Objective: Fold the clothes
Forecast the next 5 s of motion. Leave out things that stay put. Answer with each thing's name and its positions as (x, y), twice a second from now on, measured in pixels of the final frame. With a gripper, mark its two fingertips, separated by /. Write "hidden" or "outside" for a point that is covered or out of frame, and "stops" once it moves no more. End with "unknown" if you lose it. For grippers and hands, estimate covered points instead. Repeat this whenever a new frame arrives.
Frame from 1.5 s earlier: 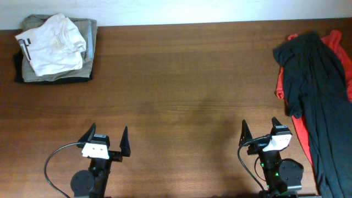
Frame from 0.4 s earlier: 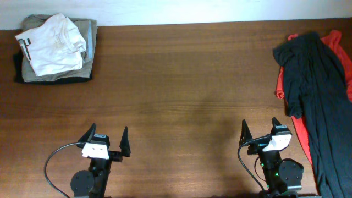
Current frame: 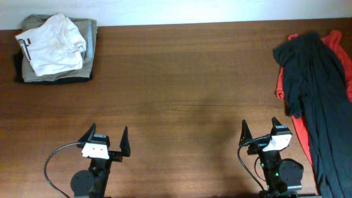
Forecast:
dark green t-shirt: (322, 107) (322, 107) (322, 107) (316, 107) (306, 107) (296, 107) (209, 121) (199, 123) (199, 123) (197, 121) (193, 117)
robot's right gripper: (245, 120)/(273, 118) (234, 126)/(250, 115) (277, 55)/(308, 59) (277, 98)/(295, 104) (288, 107)/(289, 107) (298, 71)/(298, 71) (126, 112)/(132, 108) (260, 68)/(285, 77) (258, 84)/(272, 89) (222, 51)/(222, 51) (212, 25)/(237, 30)

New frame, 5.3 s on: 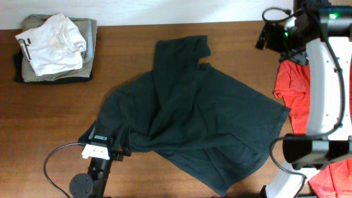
dark green t-shirt: (193, 117) (193, 117) (192, 114) (191, 99) (190, 84) (190, 84) (190, 84) (190, 84) (189, 85) (188, 85) (195, 80)
robot's left gripper: (97, 122)/(127, 126) (108, 123)/(136, 132) (108, 123)/(136, 132) (108, 123)/(136, 132) (107, 123)/(135, 131) (103, 111)/(132, 119) (103, 151)/(128, 142) (103, 158)/(126, 149) (116, 150)/(117, 149) (117, 150)/(117, 150) (100, 118)/(100, 118)
robot's right gripper: (258, 44)/(287, 55) (255, 103)/(281, 111) (257, 107)/(269, 112) (248, 11)/(249, 11) (258, 54)/(281, 65) (266, 70)/(294, 83) (255, 91)/(280, 101) (253, 92)/(277, 102) (266, 92)/(285, 103) (254, 101)/(265, 108) (273, 87)/(273, 87)

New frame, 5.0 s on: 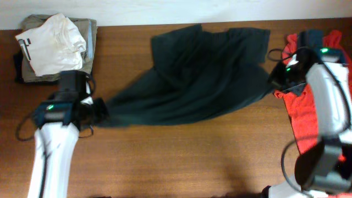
dark green t-shirt: (195, 80) (162, 115) (171, 19) (171, 53) (176, 85) (179, 102) stops
robot's left gripper: (100, 118)/(100, 118) (14, 84)/(14, 84) outside (75, 54)/(75, 54) (83, 128)/(83, 128) (82, 152)/(82, 152) (87, 129)/(87, 129) (94, 105)/(94, 105) (84, 110)/(109, 97) (114, 135)/(136, 124) (121, 132)/(134, 124)
robot's right gripper: (273, 87)/(273, 87) (341, 50)/(341, 50) outside (297, 53)/(298, 53) (297, 103)/(298, 103) (300, 132)/(300, 132) (293, 134)/(293, 135) (281, 131)/(282, 132) (266, 110)/(287, 127) (257, 100)/(278, 115) (257, 99)/(278, 115)

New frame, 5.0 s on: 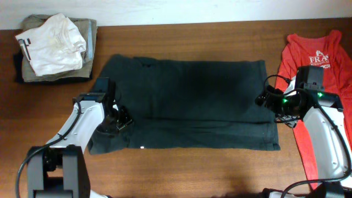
robot's left gripper: (121, 132)/(134, 124) (126, 134)/(131, 131) (129, 119)/(129, 119) (129, 97)/(129, 97) (123, 92)/(145, 85) (112, 47)/(136, 44) (119, 66)/(137, 65) (125, 70)/(131, 69) stops
robot's right gripper: (257, 99)/(278, 115) (257, 100)/(278, 115) (257, 100)/(279, 115) (257, 100)/(279, 115) (257, 102)/(279, 117) (257, 104)/(279, 119) (257, 105)/(279, 120) (262, 79)/(286, 91) (248, 59)/(269, 61) (250, 59)/(263, 60) (252, 59)/(266, 60)

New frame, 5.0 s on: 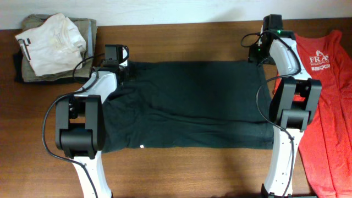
dark green t-shirt: (182, 105) (182, 105) (184, 104) (185, 111) (186, 115) (188, 115) (188, 115) (188, 115) (185, 119) (181, 125) (180, 127)
robot's left gripper: (124, 71)/(133, 71) (124, 71)/(133, 71) (125, 62)/(125, 62) (122, 84)/(123, 84) (112, 96)/(125, 94) (116, 95)/(134, 94) (114, 84)/(125, 84) (116, 92)/(116, 92) (102, 117)/(102, 117) (104, 137)/(104, 137) (98, 139)/(115, 135)
robot's right gripper: (252, 59)/(266, 60) (254, 60)/(261, 61) (258, 62)/(258, 62) (263, 75)/(264, 75) (271, 69)/(271, 69) (269, 71)/(269, 71) (269, 70)/(269, 70) (269, 71)/(269, 71) (273, 87)/(274, 87) (271, 103)/(271, 103) (258, 124)/(274, 128)

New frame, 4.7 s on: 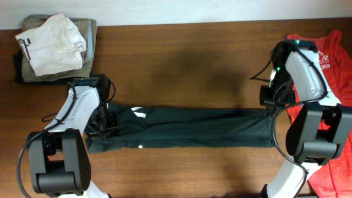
dark green t-shirt: (180, 127) (180, 127) (180, 127) (177, 126) (168, 125) (150, 128) (150, 128) (150, 128) (147, 129) (171, 124) (168, 125)
robot's left gripper: (106, 138)/(106, 138) (95, 126)/(113, 122) (117, 124)/(117, 124) (115, 130)/(115, 130) (88, 132)/(88, 132) (56, 128)/(56, 128) (56, 129)/(57, 128) (47, 137)/(65, 120) stops
robot's right gripper: (269, 115)/(269, 115) (261, 116)/(285, 123) (256, 114)/(256, 114) (245, 126)/(248, 126) (226, 111)/(249, 118) (237, 113)/(243, 114) (252, 130)/(256, 131) (239, 111)/(260, 119) (230, 122)/(234, 125) (268, 109)/(268, 109) (216, 104)/(216, 104)

